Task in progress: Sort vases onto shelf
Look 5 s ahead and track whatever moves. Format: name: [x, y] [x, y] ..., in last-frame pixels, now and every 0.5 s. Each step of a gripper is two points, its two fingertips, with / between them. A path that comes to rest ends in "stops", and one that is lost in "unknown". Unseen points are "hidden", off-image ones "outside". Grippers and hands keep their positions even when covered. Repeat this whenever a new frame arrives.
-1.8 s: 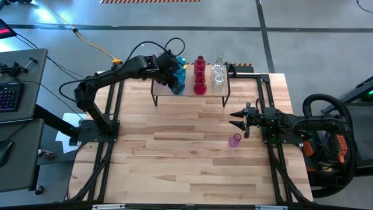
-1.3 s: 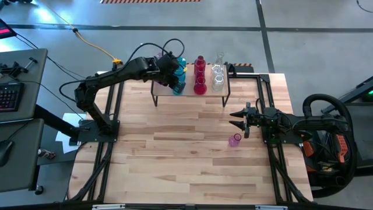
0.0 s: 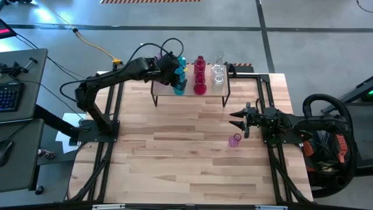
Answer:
robot's left gripper: [176, 80]/[178, 81] [176, 80]/[178, 81] [176, 80]/[178, 81] [168, 78]/[170, 79] [155, 85]/[157, 87] [146, 102]/[147, 104] [140, 111]/[141, 114] [143, 118]/[143, 120] [146, 120]/[146, 122] [146, 117]/[146, 119] [146, 115]/[146, 117]

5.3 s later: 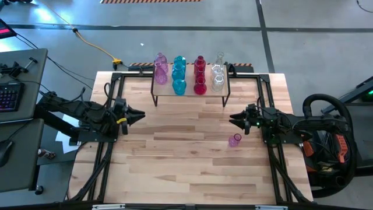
purple glass vase: [234, 141] [234, 141] [234, 141] [234, 141] [234, 141] [234, 141] [234, 141] [233, 141] [220, 141] [204, 138] [187, 136]
robot's left gripper: [146, 114]/[146, 115] [145, 113]/[146, 115] [145, 113]/[146, 114] [145, 113]/[146, 114] [145, 112]/[146, 114] [146, 118]/[147, 122] [147, 118]/[148, 124] [147, 118]/[147, 124] [147, 118]/[148, 124] [148, 120]/[148, 127] [155, 127]/[154, 134]
robot's right gripper: [229, 120]/[230, 117] [229, 122]/[230, 118] [233, 119]/[232, 114] [243, 121]/[247, 119] [238, 130]/[245, 130] [237, 135]/[244, 135] [236, 137]/[244, 137] [236, 138]/[237, 138] [224, 139]/[224, 139] [211, 134]/[211, 134] [195, 132]/[195, 132]

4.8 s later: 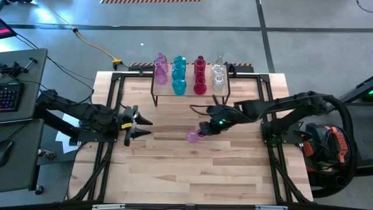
purple glass vase: [194, 136] [177, 136] [167, 139] [166, 138] [165, 137] [163, 137] [162, 138] [161, 139] [161, 127] [159, 107] [159, 98]
robot's left gripper: [152, 125]/[151, 132] [159, 129]/[158, 136] [164, 134]/[162, 141] [168, 134]/[167, 142] [172, 132]/[171, 140] [173, 134]/[172, 139] [173, 134]/[172, 139] [170, 134]/[169, 138] [167, 124]/[167, 128] [163, 100]/[165, 103] [160, 87]/[163, 90]
robot's right gripper: [201, 134]/[201, 134] [183, 133]/[183, 133] [172, 137]/[172, 137] [170, 136]/[170, 136] [168, 135]/[168, 135] [168, 135]/[168, 135] [168, 135]/[169, 135] [165, 133]/[168, 132] [168, 124]/[171, 122] [181, 104]/[183, 102] [209, 92]/[210, 88]

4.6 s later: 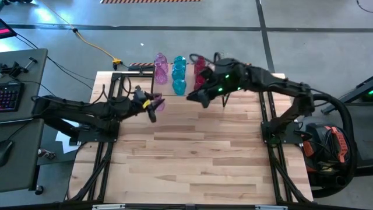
purple glass vase: [159, 103] [159, 97] [159, 91] [159, 87] [160, 86] stops
robot's left gripper: [163, 96]/[165, 99] [160, 85]/[162, 88] [161, 81]/[164, 84] [160, 78]/[163, 80] [163, 79]/[165, 82] [164, 78]/[167, 81] [163, 77]/[166, 79] stops
robot's right gripper: [186, 100]/[187, 97] [216, 89]/[217, 85] [251, 83]/[252, 78] [254, 104]/[254, 99] [245, 114]/[244, 110] [244, 115]/[243, 111] [240, 118]/[239, 114] [234, 115]/[234, 112] stops

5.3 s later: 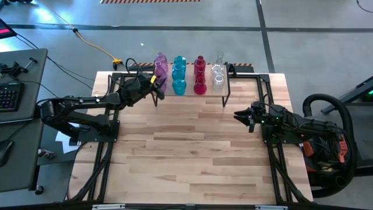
robot's left gripper: [163, 76]/[166, 78] [163, 76]/[166, 79] [163, 76]/[166, 78] [163, 76]/[165, 78] [162, 76]/[166, 79] [162, 74]/[166, 78] [161, 74]/[166, 78] [159, 72]/[166, 77] [155, 69]/[161, 76] [145, 83]/[149, 91] [147, 95]/[149, 102]

